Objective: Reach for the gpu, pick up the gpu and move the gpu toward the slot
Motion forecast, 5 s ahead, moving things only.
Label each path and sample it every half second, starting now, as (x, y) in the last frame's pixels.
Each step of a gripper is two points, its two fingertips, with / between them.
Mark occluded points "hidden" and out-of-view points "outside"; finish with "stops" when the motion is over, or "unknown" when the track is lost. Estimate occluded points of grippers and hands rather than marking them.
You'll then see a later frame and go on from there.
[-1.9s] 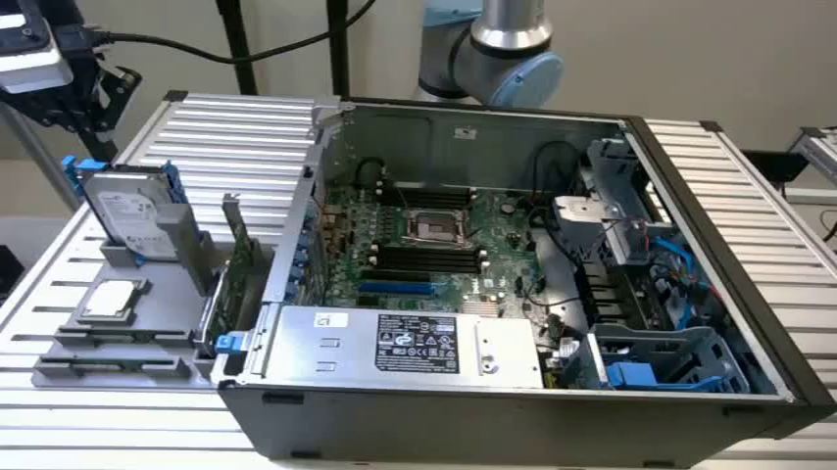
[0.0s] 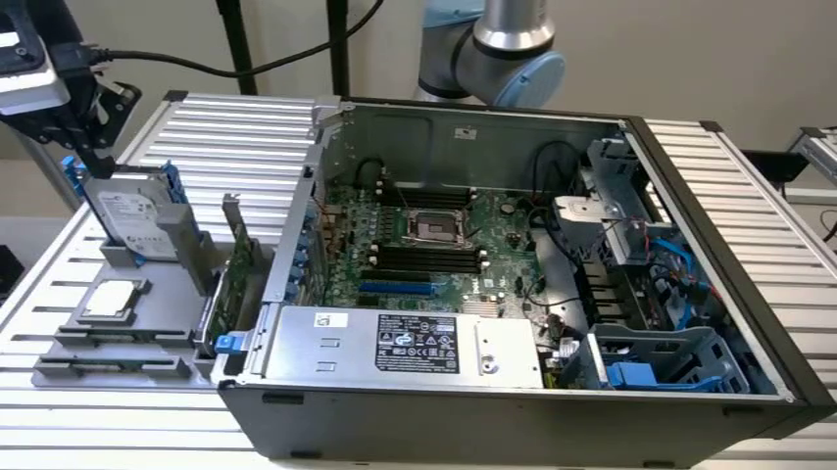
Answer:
black two-finger gripper: (99, 178)/(109, 175) (114, 188)/(123, 185) (136, 198)/(145, 195) (160, 209)/(170, 206) (179, 217)/(188, 214) (188, 223)/(197, 221) (191, 226)/(200, 223) (190, 226)/(201, 223) (184, 227)/(207, 224) (181, 230)/(211, 228) (180, 235)/(213, 233)

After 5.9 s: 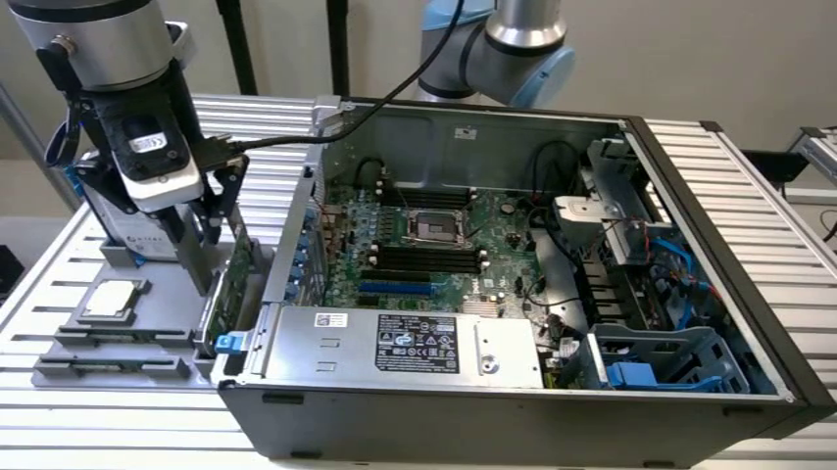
black two-finger gripper: (178, 244)/(217, 242) (178, 256)/(218, 253) (178, 267)/(219, 264) (181, 273)/(223, 271) (184, 278)/(226, 275) (189, 283)/(230, 280) (194, 287)/(234, 285) (199, 290)/(237, 287) (204, 291)/(241, 289) stops

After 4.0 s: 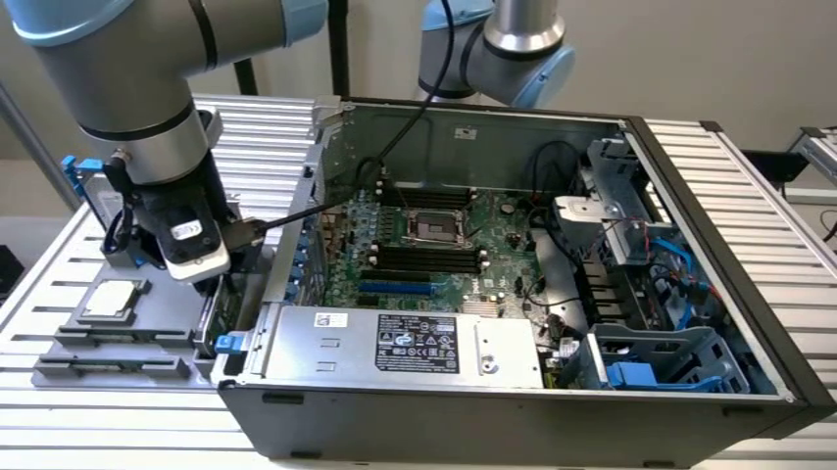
green graphics card: (228, 287) (228, 287) (228, 287) (228, 287) (226, 287) (225, 286) (224, 285) (222, 285) (217, 278) (211, 272) (204, 262)
black two-finger gripper: (204, 291)/(241, 289) (207, 292)/(237, 289) (211, 292)/(234, 289) (214, 292)/(231, 290) (214, 292)/(230, 289) (213, 291)/(229, 288) (213, 290)/(228, 287) (212, 289)/(228, 286) (206, 278)/(223, 275) (200, 267)/(217, 265) (192, 254)/(211, 252)

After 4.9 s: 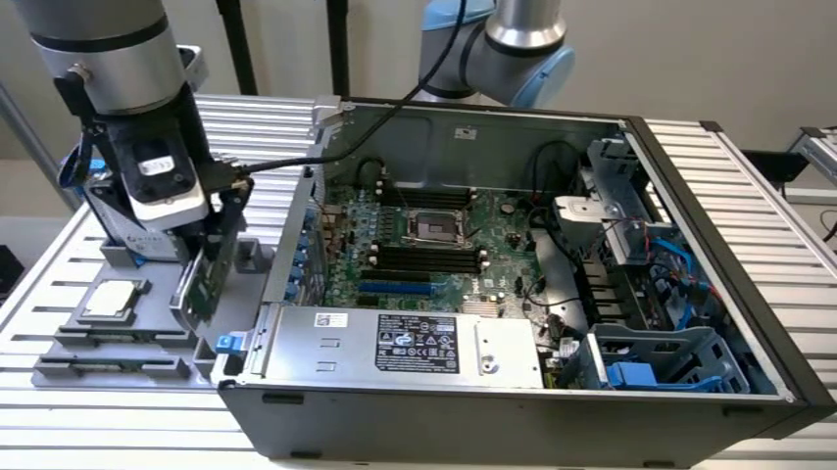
green graphics card: (205, 264) (200, 253) (195, 242) (191, 228) (208, 217) (224, 205) (241, 193) (258, 181) (280, 180) (311, 183) (340, 188)
black two-finger gripper: (194, 257)/(212, 255) (187, 243)/(207, 241) (181, 228)/(203, 225) (177, 211)/(199, 209) (194, 196)/(216, 195) (211, 181)/(234, 180) (228, 166)/(252, 166) (245, 151)/(269, 151) (268, 151)/(292, 151) (302, 154)/(324, 154) (333, 159)/(355, 159)

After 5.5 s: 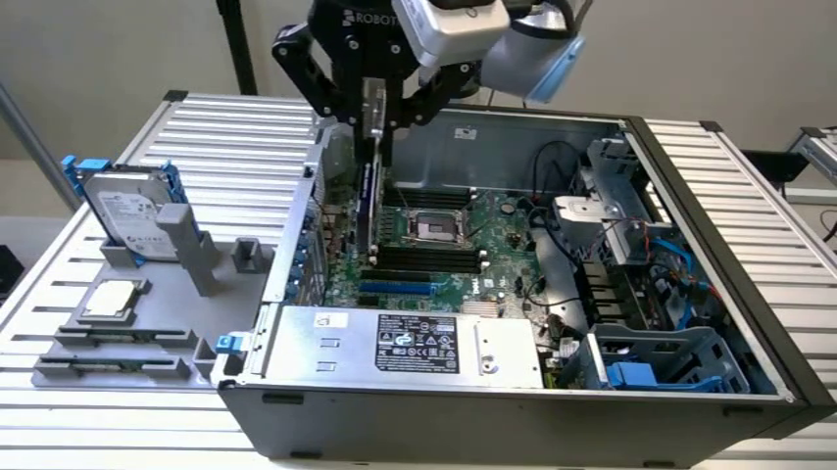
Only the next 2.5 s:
green graphics card: (369, 193) (400, 200) (428, 205) (449, 205) (462, 203) (466, 200)
black two-finger gripper: (364, 164)/(385, 164) (393, 173)/(413, 173) (419, 180)/(440, 180) (440, 182)/(460, 182) (454, 182)/(473, 182) (457, 180)/(477, 180)

